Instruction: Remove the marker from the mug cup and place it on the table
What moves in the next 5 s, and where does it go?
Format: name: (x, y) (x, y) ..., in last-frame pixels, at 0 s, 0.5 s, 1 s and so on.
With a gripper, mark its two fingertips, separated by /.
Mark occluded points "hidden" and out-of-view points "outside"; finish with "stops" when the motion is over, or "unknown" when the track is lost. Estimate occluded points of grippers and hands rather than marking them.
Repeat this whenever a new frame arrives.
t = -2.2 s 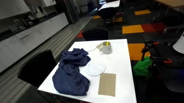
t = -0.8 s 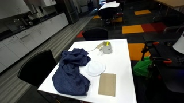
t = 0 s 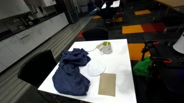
gripper: (105, 13)/(98, 15) (104, 16)/(94, 18) (105, 21)/(94, 22) (109, 29)/(98, 30) (111, 34)/(101, 34) (111, 34)/(102, 35) (111, 35)/(102, 35) (110, 38)/(104, 38) (110, 39)/(105, 39) (110, 40)/(105, 40) (111, 41)/(106, 41)

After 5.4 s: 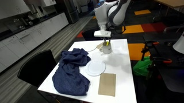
yellow marker: (107, 47) (107, 47) (107, 47) (107, 47) (107, 47) (107, 47) (106, 47) (107, 42) (108, 38) (112, 38) (114, 43)
gripper: (110, 42)/(105, 41) (109, 43)/(105, 42) (108, 44)/(105, 43) (108, 45)/(106, 44) (108, 45)/(105, 44) (107, 45)/(105, 44) (107, 44)/(106, 44) (109, 39)/(107, 39) (108, 33)/(106, 33) (113, 35)/(110, 35) (114, 40)/(112, 40)

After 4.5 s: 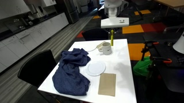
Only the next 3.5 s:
yellow marker: (112, 38) (114, 44) (117, 52) (117, 57) (118, 61) (118, 62) stops
gripper: (113, 35)/(111, 35) (114, 40)/(112, 41) (117, 48)/(115, 49) (116, 54)/(114, 55) (117, 58)/(115, 58) (116, 59)/(115, 60) (117, 57)/(111, 61) (115, 51)/(107, 56)

